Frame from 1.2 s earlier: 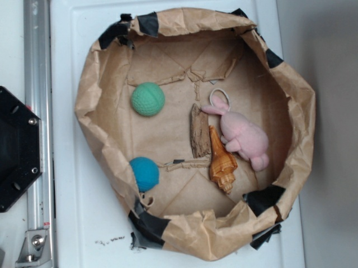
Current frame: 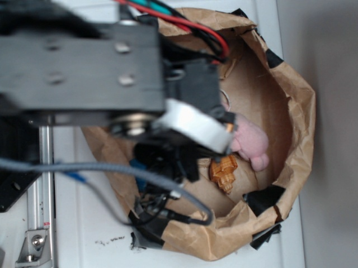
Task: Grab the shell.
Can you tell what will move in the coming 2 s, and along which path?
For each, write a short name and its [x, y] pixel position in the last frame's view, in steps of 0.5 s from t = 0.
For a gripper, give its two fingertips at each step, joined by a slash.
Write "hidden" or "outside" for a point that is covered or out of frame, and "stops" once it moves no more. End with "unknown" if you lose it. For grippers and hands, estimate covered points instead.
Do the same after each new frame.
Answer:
blue ball: [143, 174] hidden hidden hidden [156, 183]
robot gripper: [204, 100]/[182, 165] [222, 119]/[194, 177] [239, 137]/[206, 189] [241, 139]/[213, 182] [233, 132]/[217, 162]

